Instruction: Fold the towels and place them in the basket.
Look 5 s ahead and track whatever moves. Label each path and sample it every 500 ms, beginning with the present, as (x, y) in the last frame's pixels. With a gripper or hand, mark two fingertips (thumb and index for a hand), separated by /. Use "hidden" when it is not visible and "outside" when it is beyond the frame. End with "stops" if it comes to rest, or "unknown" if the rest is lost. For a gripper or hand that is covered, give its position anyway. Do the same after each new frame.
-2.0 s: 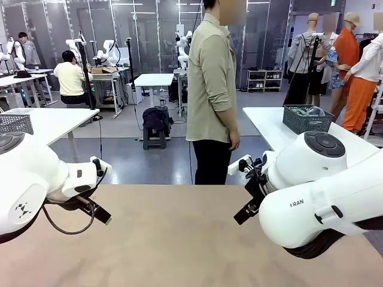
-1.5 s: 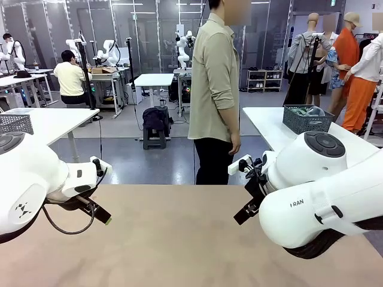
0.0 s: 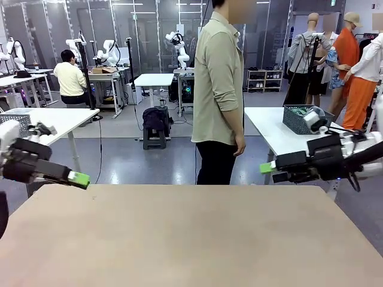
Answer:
green towel with loop: (303, 116) (303, 116) (303, 116) (303, 116) (303, 116) (301, 112) (295, 95) (295, 87) (293, 93) (284, 103) (281, 107)
dark gray perforated basket: (308, 120) (308, 120) (308, 120) (308, 120) (308, 120) (306, 115) (301, 95) (302, 82) (303, 78) (302, 76) (300, 87)
blue-gray towel: (312, 115) (312, 115) (312, 115) (312, 115) (312, 115) (309, 112) (297, 95) (290, 93) (288, 103) (288, 109) (288, 112)
pile of gray and green towels: (308, 115) (308, 115) (308, 115) (308, 115) (308, 115) (305, 111) (295, 95) (287, 96) (280, 109) (278, 111) (276, 112)
hand on the left: (244, 151)/(236, 155) (246, 146)/(238, 151) (248, 141)/(241, 146) (274, 132)/(269, 138) (301, 122)/(297, 129) (320, 109)/(318, 118) (311, 88)/(310, 96) (307, 77)/(309, 83) (306, 74)/(310, 78) (304, 72)/(309, 76) (302, 81)/(306, 86)
robot's left gripper: (89, 183)/(88, 185) (45, 182)/(64, 194) (41, 174)/(56, 196) (37, 173)/(51, 197) (37, 173)/(51, 197) (19, 163)/(31, 190) outside/(1, 180) outside outside stops
robot's right gripper: (272, 180)/(260, 170) (288, 165)/(291, 146) (294, 183)/(297, 160) (297, 190)/(300, 162) (298, 190)/(301, 162) (314, 187)/(316, 158) (358, 168)/(364, 135) outside outside stops

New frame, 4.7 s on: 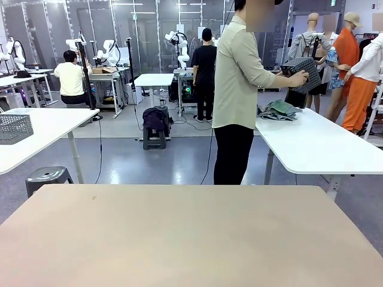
green towel with loop: (281, 107) (281, 107) hidden (281, 107) (281, 107) (281, 107) (281, 107) (281, 107) (282, 106) (283, 88) (276, 82)
dark gray perforated basket: (301, 75) (299, 96) (296, 121) (342, 141) (346, 144) stops
hand on the left: (303, 71)/(308, 75) (302, 87)/(305, 93) (300, 109)/(302, 117) (256, 155)/(253, 163) (238, 155)/(233, 161) (242, 157)/(235, 162) (256, 156)/(249, 163) (258, 152)/(251, 158) (253, 145)/(247, 151) (264, 113)/(261, 121) (272, 86)/(271, 93)
hand on the right: (278, 74)/(283, 72) outside (280, 102)/(286, 105) (327, 120)/(332, 121) (321, 122)/(327, 119) (292, 122)/(295, 123) (274, 117)/(276, 120) (274, 110)/(277, 111) (274, 105)/(277, 102) (277, 79)/(281, 74) (273, 63)/(280, 60)

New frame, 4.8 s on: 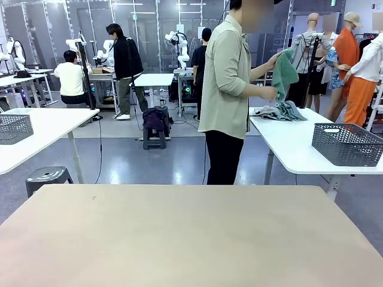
green towel with loop: (284, 74) (263, 94) (235, 113) (209, 135) (196, 165) (182, 195) (177, 227) (178, 236) stops
hand on the left: (275, 90)/(275, 98) (266, 80)/(266, 86) (230, 97)/(227, 105) (195, 114)/(192, 123) (169, 127)/(165, 139) (142, 141)/(139, 154) (133, 178)/(131, 194) (140, 196)/(137, 209) (170, 178)/(164, 182) (188, 177)/(184, 182) (199, 177)/(193, 184)
hand on the right: (279, 56)/(284, 51) (265, 74)/(274, 73) (242, 85)/(244, 88) (223, 98)/(220, 105) (225, 121)/(222, 129) (227, 143)/(224, 153) (225, 180)/(224, 192) (219, 192)/(223, 205) (242, 170)/(249, 176) (228, 151)/(234, 156) (225, 142)/(227, 147)
robot's right gripper: outside outside outside outside outside outside outside outside outside outside (382, 164)/outside

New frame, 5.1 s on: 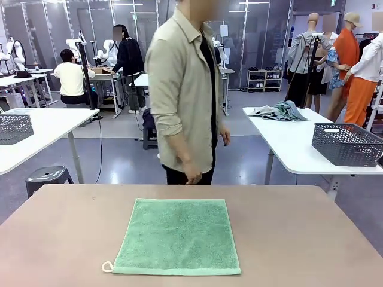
blue-gray towel: (290, 111) (290, 111) (290, 111) (290, 111) (291, 108) hidden hidden hidden (308, 85) hidden hidden
hand on the left: (200, 176)/(194, 184) (241, 145)/(234, 152) (251, 153)/(243, 159) (266, 151)/(258, 157) (263, 128)/(257, 137) outside outside outside (320, 68)/(321, 75) outside outside
hand on the right: (225, 141)/(226, 146) (234, 123)/(235, 129) (256, 110)/(261, 111) (281, 97)/(287, 97) (288, 92)/(295, 88) outside outside outside (293, 67)/(298, 62) outside outside
robot's left gripper: outside outside outside outside outside/(27, 185) (21, 259)/(53, 222) (44, 255)/(67, 219) (63, 253)/(81, 218) (77, 255)/(92, 222) (80, 252)/(94, 220) (80, 252)/(94, 220)
robot's right gripper: (379, 167)/outside (377, 183)/outside (375, 187)/outside (374, 185)/outside (312, 169)/(325, 188) (279, 194)/(285, 214) (270, 222)/(278, 249) (262, 237)/(272, 267) (256, 235)/(265, 267) stops

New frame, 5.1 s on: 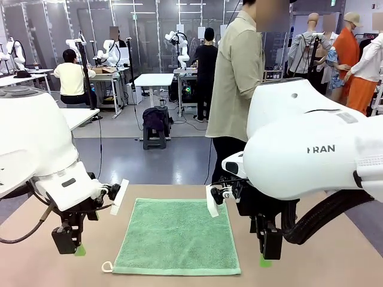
blue-gray towel: hidden hidden (287, 127) (286, 126) (285, 125) (284, 125) (285, 128) (287, 132) (287, 132) (282, 129) (274, 122)
hand on the left: outside outside (306, 125)/(302, 133) (298, 119)/(294, 126) (290, 113)/(287, 119) (286, 109)/(283, 115) (291, 116)/(288, 122) (302, 130)/(297, 135) (303, 134)/(299, 139) (292, 129)/(290, 135) (283, 119)/(279, 123)
hand on the right: outside outside outside outside outside outside (264, 113)/(268, 115) (262, 116)/(266, 117) (262, 117)/(266, 119) (261, 119)/(265, 121) (257, 118)/(262, 121)
robot's left gripper: (80, 253)/(95, 220) (91, 269)/(105, 237) (104, 280)/(115, 248) (111, 286)/(122, 254) outside/(125, 260) outside/(122, 261) outside/(120, 262) outside/(121, 261) outside/(121, 262) (114, 282)/(121, 259) (115, 280)/(121, 259)
robot's right gripper: (255, 235)/(264, 267) (244, 243)/(251, 274) (234, 252)/(240, 283) (234, 255)/(239, 286) (235, 259)/outside (236, 262)/outside (236, 263)/outside (236, 265)/outside (237, 270)/outside (237, 271)/(239, 286) (237, 272)/(239, 282)

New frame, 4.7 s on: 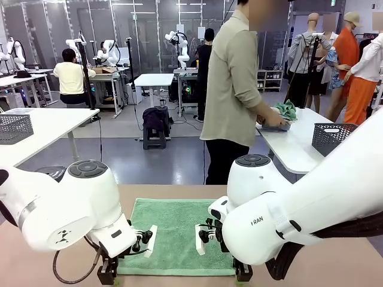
green towel with loop: (178, 236) (178, 236) (178, 236) (179, 237) (179, 237) (179, 237) (179, 237) (178, 230) (178, 226) (178, 226) (177, 222)
blue-gray towel: (276, 124) (274, 120) (281, 135) (297, 149) (303, 155) (305, 155) (305, 155) (305, 155) (305, 155) (305, 155) hidden
hand on the left: (285, 121)/(281, 126) (281, 117)/(277, 121) (293, 130)/(285, 135) (315, 150)/(306, 156) (321, 158)/(312, 164) (307, 154)/(301, 161) (262, 154)/(256, 160) (257, 143)/(253, 150) (254, 134)/(250, 142) (252, 133)/(247, 141) outside
hand on the right: (259, 120)/(263, 123) (256, 117)/(261, 120) (260, 125)/(265, 128) outside outside outside outside outside outside (253, 117)/(253, 123) (260, 107)/(264, 110)
robot's left gripper: (114, 282)/(121, 258) (115, 279)/(122, 258) (117, 277)/(122, 260) (120, 271)/(121, 266) (120, 269)/(120, 267) (120, 266)/(121, 265) (120, 267)/(120, 265) (117, 246)/(118, 245) (115, 243)/(116, 241) (116, 243)/(116, 241) (116, 226)/(116, 225)
robot's right gripper: (236, 269)/(239, 286) (237, 271)/(239, 282) (237, 272)/(238, 278) (237, 273)/(238, 275) (237, 273)/(238, 275) (238, 272)/(238, 274) (238, 273)/(238, 274) (237, 261)/(237, 262) (236, 253)/(237, 255) (236, 253)/(236, 254) (235, 241)/(235, 243)

